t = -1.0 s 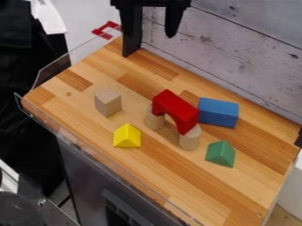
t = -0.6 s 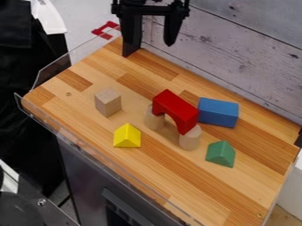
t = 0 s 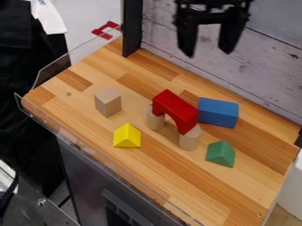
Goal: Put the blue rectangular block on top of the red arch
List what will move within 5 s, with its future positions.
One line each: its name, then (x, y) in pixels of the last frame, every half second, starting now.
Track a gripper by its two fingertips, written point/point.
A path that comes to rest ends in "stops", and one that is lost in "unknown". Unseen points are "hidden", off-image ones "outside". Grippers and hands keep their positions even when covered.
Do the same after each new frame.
blue rectangular block: (218, 112) (218, 112) (218, 112) (218, 112) (218, 112) (218, 112) (218, 112) (218, 112) (221, 115) (234, 82) (204, 68)
black robot gripper: (190, 57)/(226, 53) (212, 75)/(236, 61) (215, 96)/(229, 77) (218, 107)/(226, 86) (218, 113)/(225, 91) (218, 118)/(224, 96) (218, 120)/(224, 99) (218, 120)/(222, 104) (221, 122)/(226, 107) (226, 86)/(242, 75) (195, 72)/(213, 62)

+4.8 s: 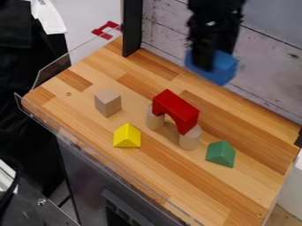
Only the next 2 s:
blue rectangular block: (211, 66) (193, 72) (181, 81) (177, 93) (176, 96)
black robot gripper: (202, 69)/(220, 59) (184, 76)/(202, 66) (172, 86)/(190, 75) (167, 97)/(186, 86) (168, 100)/(185, 89)

